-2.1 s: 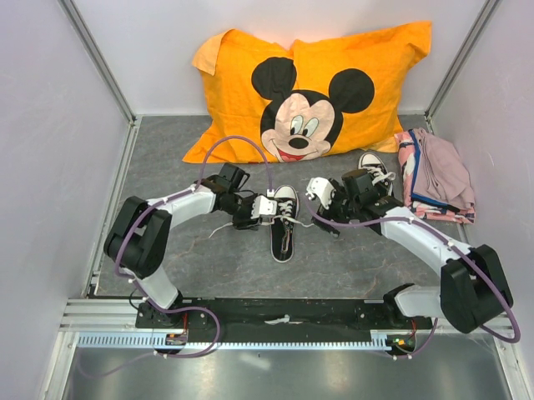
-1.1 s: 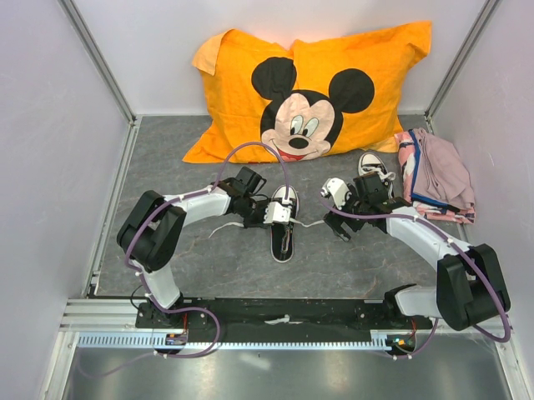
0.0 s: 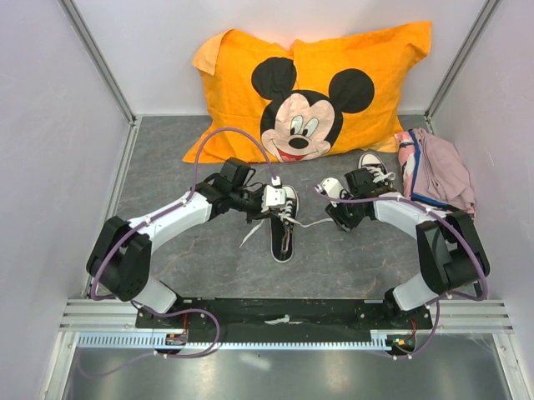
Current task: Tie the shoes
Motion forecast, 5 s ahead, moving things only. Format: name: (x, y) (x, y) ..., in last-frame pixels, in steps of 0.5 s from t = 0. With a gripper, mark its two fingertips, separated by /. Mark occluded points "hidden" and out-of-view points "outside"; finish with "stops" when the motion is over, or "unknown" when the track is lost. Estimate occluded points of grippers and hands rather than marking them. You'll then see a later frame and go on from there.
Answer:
white shoelace: (287, 218) (287, 218) (289, 219) (289, 219) (285, 209) (277, 212) (276, 214) (274, 217) stops
robot's right gripper: (339, 228)/(344, 221) (343, 223)/(343, 223) (339, 223)/(348, 212) (343, 221)/(343, 221) (307, 162)/(307, 162) (258, 183)/(258, 183) (236, 195)/(241, 188) (272, 182)/(279, 175) (283, 210)/(289, 204) (283, 213)/(288, 208) (288, 216)/(288, 216)

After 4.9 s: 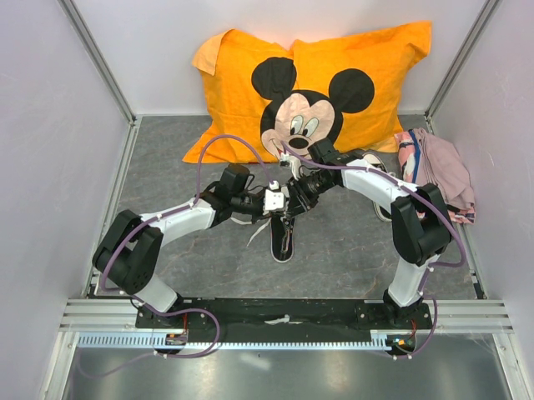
white shoelace: (273, 217) (274, 217) (274, 217) (273, 216) (273, 216) (275, 215) (276, 215) (279, 218) (284, 220) stops
robot's left gripper: (285, 215)/(285, 215) (283, 217)/(283, 217) (283, 215)/(283, 215) (258, 202)/(259, 211) (252, 209)/(250, 221) (248, 220)/(247, 228) (248, 223)/(248, 223) (278, 238)/(278, 238) (314, 236)/(314, 236) (309, 222)/(309, 232) (273, 197)/(274, 202)
robot's right gripper: (287, 217)/(288, 215) (285, 218)/(290, 212) (283, 216)/(284, 215) (285, 214)/(285, 214) (286, 213)/(286, 213) (285, 212)/(285, 212) (285, 208)/(285, 208) (284, 204)/(284, 204) (283, 202)/(283, 202) (284, 205)/(284, 205) (282, 207)/(282, 207)

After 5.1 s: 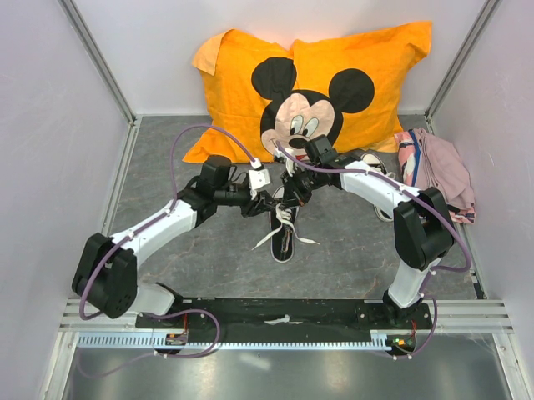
robot's left gripper: (274, 201)/(275, 208) (275, 207)/(277, 216) (278, 206)/(278, 207) (274, 203)/(274, 203) (271, 210)/(271, 210) (268, 215)/(268, 215) (268, 217)/(268, 217) (268, 215)/(268, 215) (257, 209)/(262, 214) (262, 204)/(268, 217) (275, 209)/(281, 224)
robot's right gripper: (281, 207)/(281, 207) (280, 207)/(280, 207) (280, 207)/(280, 207) (282, 210)/(286, 202) (297, 226)/(300, 219) (294, 225)/(298, 217) (290, 227)/(294, 219) (291, 223)/(291, 223) (292, 219)/(292, 219) (287, 218)/(287, 218) (283, 213)/(283, 213)

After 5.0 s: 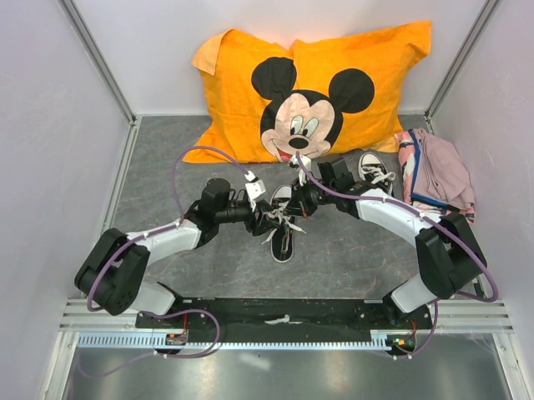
robot's left gripper: (274, 209)/(280, 224) (280, 211)/(284, 220) (282, 215)/(284, 218) (284, 215)/(284, 215) (285, 214)/(285, 214) (284, 216)/(284, 216) (277, 207)/(282, 216) (278, 206)/(285, 214) (277, 209)/(285, 218) (281, 212)/(284, 215) (283, 213)/(285, 216)

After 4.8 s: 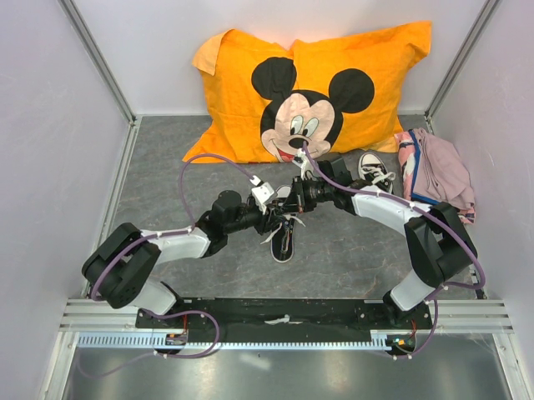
robot's right gripper: (280, 212)/(280, 212) (280, 211)/(280, 211) (292, 213)/(298, 210) (295, 225)/(301, 219) (295, 224)/(295, 224) (285, 236)/(285, 236) (287, 216)/(292, 210) (287, 212)/(290, 210) (285, 213)/(287, 211) (286, 212)/(286, 212) (284, 205)/(284, 205)

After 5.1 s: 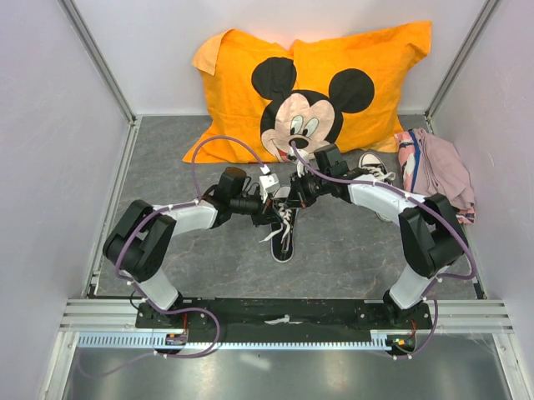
robot's left gripper: (283, 220)/(283, 220) (285, 219)/(285, 219) (286, 216)/(286, 216) (286, 215)/(286, 215) stops
robot's right gripper: (285, 206)/(285, 206) (283, 206)/(283, 206) (283, 207)/(283, 207) (284, 207)/(284, 207) (285, 209)/(286, 208) (286, 208)/(286, 208) (292, 203)/(294, 202) (293, 200)/(293, 200) (290, 203)/(290, 203) stops

